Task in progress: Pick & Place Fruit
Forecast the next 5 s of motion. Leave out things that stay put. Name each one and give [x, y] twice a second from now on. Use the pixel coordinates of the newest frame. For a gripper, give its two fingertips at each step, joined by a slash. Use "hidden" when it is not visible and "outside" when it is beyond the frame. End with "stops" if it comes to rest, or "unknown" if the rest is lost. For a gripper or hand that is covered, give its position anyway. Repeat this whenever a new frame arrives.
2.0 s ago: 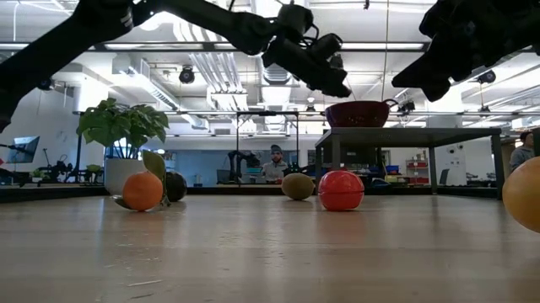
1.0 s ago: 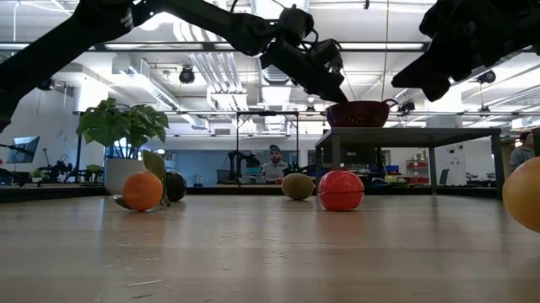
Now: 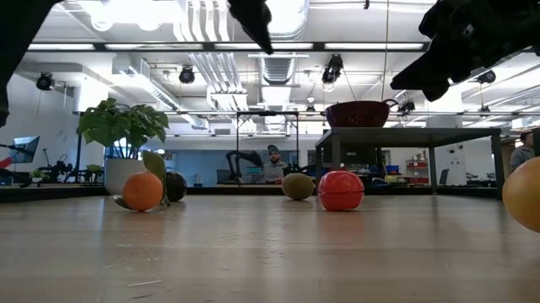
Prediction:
small orange with leaves: [143, 189] [143, 189] [143, 189] [143, 189] [143, 189] [142, 189] [142, 188] [213, 139] [296, 58] [334, 13] [356, 12]
robot's left gripper: [268, 55]/[266, 50] [222, 57]/[215, 49] [177, 82]/[166, 73] [142, 136]/[121, 131] [155, 161]/[135, 164] [148, 192]/[128, 200] [146, 195]/[133, 202] [228, 146]/[220, 151] [309, 49]/[304, 65] [334, 2]/[335, 19] [371, 16]/[371, 35]
robot's right gripper: [393, 82]/[391, 86] [394, 82]/[391, 87] [393, 81]/[391, 86] [390, 79]/[389, 81] [391, 78]/[389, 82] [391, 77]/[389, 83] [391, 79]/[389, 81] [387, 69]/[385, 73] [387, 43]/[383, 53] [389, 6]/[379, 23] outside/[376, 10]

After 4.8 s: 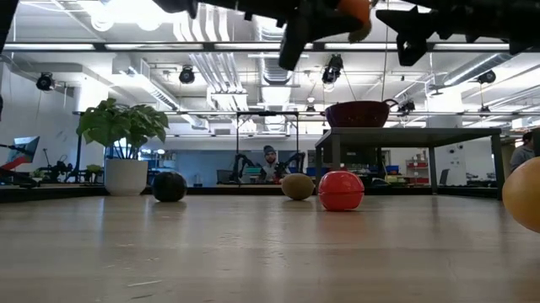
small orange with leaves: [354, 11] [358, 13] [362, 14] [364, 19] [359, 43] [359, 59] [356, 77] [350, 102] [351, 112] stops
robot's left gripper: [357, 7]/[358, 25] [368, 9]/[369, 28] [367, 10]/[368, 28] [367, 6]/[369, 29] [358, 15]/[361, 43] [341, 32]/[347, 45] [344, 36]/[351, 42] [343, 37]/[353, 39] [343, 37]/[353, 39] [344, 37]/[353, 39] [336, 56]/[341, 60]
robot's right gripper: outside/[376, 13] outside/[378, 7] [382, 0]/[381, 1] [382, 1]/[381, 1] [378, 6]/[378, 7] [364, 34]/[364, 34] [359, 62]/[359, 62] [347, 87]/[348, 87] [350, 98]/[350, 99] [350, 98]/[352, 98] [355, 75]/[359, 78]

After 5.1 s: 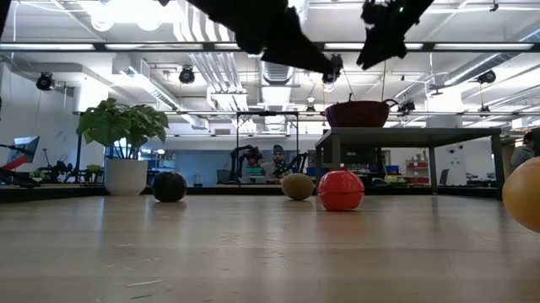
dark round plum: [170, 187] [170, 187] [170, 187] [170, 187] [170, 187] [170, 187] [170, 187] [217, 144] [255, 75] [282, 42] [307, 19]
robot's left gripper: [326, 65]/[329, 70] [242, 109]/[234, 115] [199, 115]/[196, 115] [173, 151]/[176, 151] [171, 169]/[175, 171] [171, 183]/[176, 187] [172, 186]/[176, 190] [214, 162]/[220, 149] [259, 89]/[260, 57] [306, 35]/outside [332, 13]/outside
robot's right gripper: [356, 65]/[361, 69] [375, 27]/[375, 39] [381, 42]/[380, 58] [374, 56]/[374, 72] [370, 52]/[370, 68] [370, 51]/[370, 68] [369, 52]/[369, 67] [367, 24]/[359, 40] [353, 7]/[351, 9] [318, 1]/outside [316, 6]/outside

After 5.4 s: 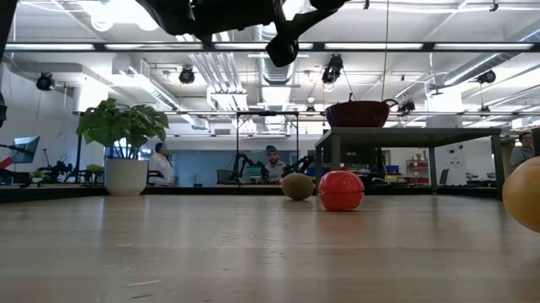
dark round plum: [327, 0] [330, 0] [332, 0] [334, 0] [352, 28] [359, 59] [364, 83] [370, 101] [377, 108] stops
robot's left gripper: [335, 8]/outside [335, 9]/outside [335, 17]/outside [316, 35]/outside [306, 49]/[306, 4] [304, 55]/[304, 10] [304, 55]/[303, 11] [304, 55]/[303, 10] [304, 55]/[303, 10] [303, 56]/[302, 15] [284, 98]/[289, 94]
robot's right gripper: [318, 5]/outside [318, 4]/outside [318, 3]/outside [325, 10]/[331, 2] [341, 37]/[347, 34] [352, 69]/[359, 68] [352, 95]/[361, 94] [360, 108]/[369, 108] [363, 111]/[375, 108] [357, 75]/[369, 76] [360, 43]/[366, 47]

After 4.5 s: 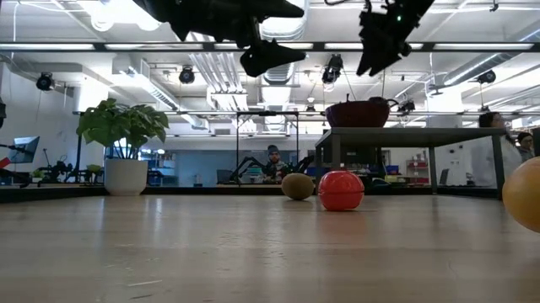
robot's left gripper: [303, 56]/[302, 15] [284, 98]/[289, 94] [281, 135]/[279, 141] [293, 167]/[284, 177] [297, 183]/[284, 196] [304, 184]/[293, 198] [299, 188]/[296, 197] [267, 192]/[265, 196] [246, 165]/[244, 168] [227, 135]/[223, 137] [238, 125]/[238, 126]
robot's right gripper: [357, 75]/[369, 76] [360, 43]/[366, 47] [376, 12]/[377, 18] [380, 13]/[380, 16] [379, 15]/[379, 16] [376, 19]/[376, 21] [366, 32]/[367, 35] [352, 59]/[353, 62] [338, 109]/[339, 110] [337, 118]/[336, 119] [286, 7]/[294, 21]

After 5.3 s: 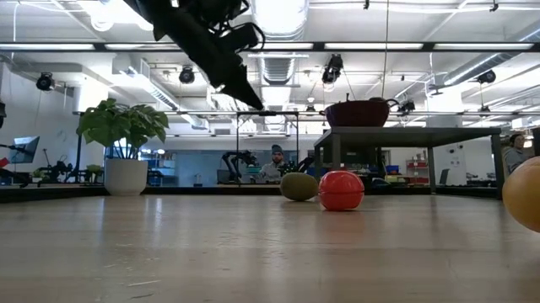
brown kiwi: [299, 187] [299, 187] [299, 187] [299, 187] [299, 187] [299, 187] [298, 182] [295, 145] [300, 65] [320, 53] [336, 69]
robot's left gripper: [259, 106]/[260, 108] [269, 98]/[273, 97] [273, 127]/[277, 131] [279, 152]/[282, 155] [290, 172]/[300, 172] [293, 190]/[304, 191] [293, 191]/[302, 192] [290, 150]/[298, 148] [297, 73]/[307, 67] [316, 55]/[327, 48] [330, 82]/[343, 77]

